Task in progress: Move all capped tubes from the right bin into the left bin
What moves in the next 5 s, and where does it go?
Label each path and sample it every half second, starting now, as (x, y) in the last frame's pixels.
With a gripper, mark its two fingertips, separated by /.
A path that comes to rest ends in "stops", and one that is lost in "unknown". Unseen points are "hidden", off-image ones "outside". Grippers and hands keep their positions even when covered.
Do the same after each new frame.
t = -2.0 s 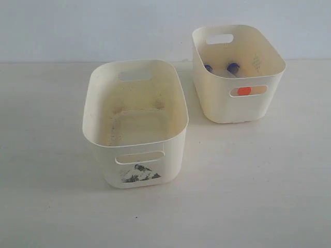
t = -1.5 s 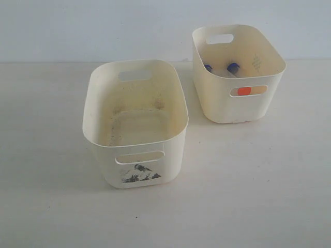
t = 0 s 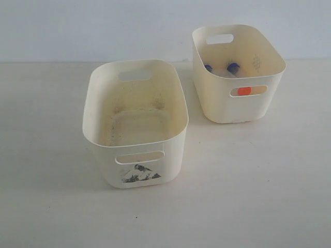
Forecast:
robot's right gripper: outside outside outside outside outside outside (239, 1)/(240, 0) (230, 60)/(230, 60) (217, 68)/(233, 64) (213, 74)/(230, 70) (212, 82)/(228, 78)

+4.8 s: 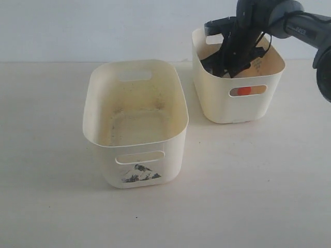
blue-capped clear tube: hidden hidden hidden hidden (222, 51) (217, 19) (180, 83) (149, 135) (145, 143) (140, 151) (137, 157)
robot's right gripper: (213, 79)/(229, 75) (211, 87)/(227, 83) (211, 89)/(226, 86) (214, 89)/(225, 87) (220, 61)/(231, 58) (210, 29)/(223, 29) (141, 89)/(155, 85) (156, 96)/(158, 95) (214, 50)/(214, 50) (218, 48)/(218, 48) (227, 64)/(227, 64)

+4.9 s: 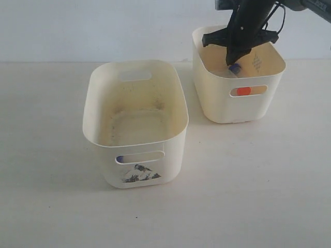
orange-capped clear tube: hidden hidden hidden hidden hidden hidden (214, 53) (182, 79) (146, 109) (130, 127) (118, 140)
robot's right gripper: (227, 61)/(227, 61) (224, 76)/(224, 76) (222, 77)/(222, 77) (214, 84)/(218, 84) (196, 86)/(219, 90) (205, 94)/(216, 95) (206, 65)/(218, 66) (145, 29)/(158, 32) (120, 73)/(140, 76) (169, 59)/(170, 59) (227, 45)/(227, 45)

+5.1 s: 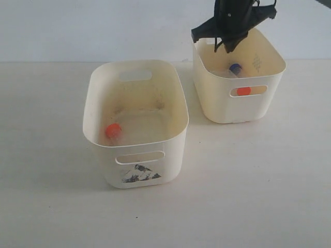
orange-capped clear tube: (234, 82) (234, 82) (234, 82) (234, 82) (234, 82) (234, 82) (234, 82) (233, 82) (229, 83) (191, 53) (156, 38)
robot's right gripper: (227, 51)/(228, 51) (233, 62)/(234, 62) (228, 69)/(228, 69) (234, 66)/(235, 66) (229, 67)/(230, 67) (230, 85)/(231, 85) (220, 85)/(241, 80) (222, 86)/(243, 81) (223, 92)/(236, 89) (224, 30)/(240, 28) (140, 46)/(156, 46)

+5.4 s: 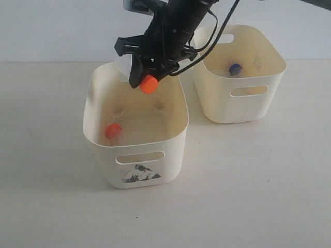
orange-capped clear tube: (136, 74) (144, 126) (149, 135) stops
robot's right gripper: (129, 84)/(145, 84) (147, 81)/(147, 80) (232, 36)/(232, 36) (231, 66)/(231, 66) (236, 72)/(236, 72) (227, 67)/(227, 67) (230, 62)/(230, 62) (228, 71)/(228, 71) (237, 80)/(237, 80) (227, 82)/(253, 74) (225, 87)/(255, 79)

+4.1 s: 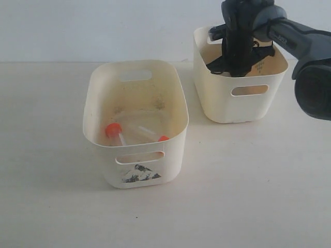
orange-capped clear tube: (149, 135) (149, 135) (149, 135) (149, 135) (149, 135) (149, 135) (149, 135) (149, 135) (150, 126) (152, 113) (152, 113)
blue-capped clear tube: hidden hidden hidden hidden hidden hidden (205, 3) (167, 79) (142, 135) (149, 134) (150, 133)
robot's right gripper: (238, 79)/(238, 79) (225, 84)/(256, 74) (224, 89)/(255, 81) (221, 90)/(251, 83) (223, 90)/(244, 87) (225, 90)/(238, 89) (210, 10)/(224, 12) (121, 54)/(140, 54) (144, 93)/(146, 92) (214, 58)/(215, 57) (305, 113)/(307, 113)

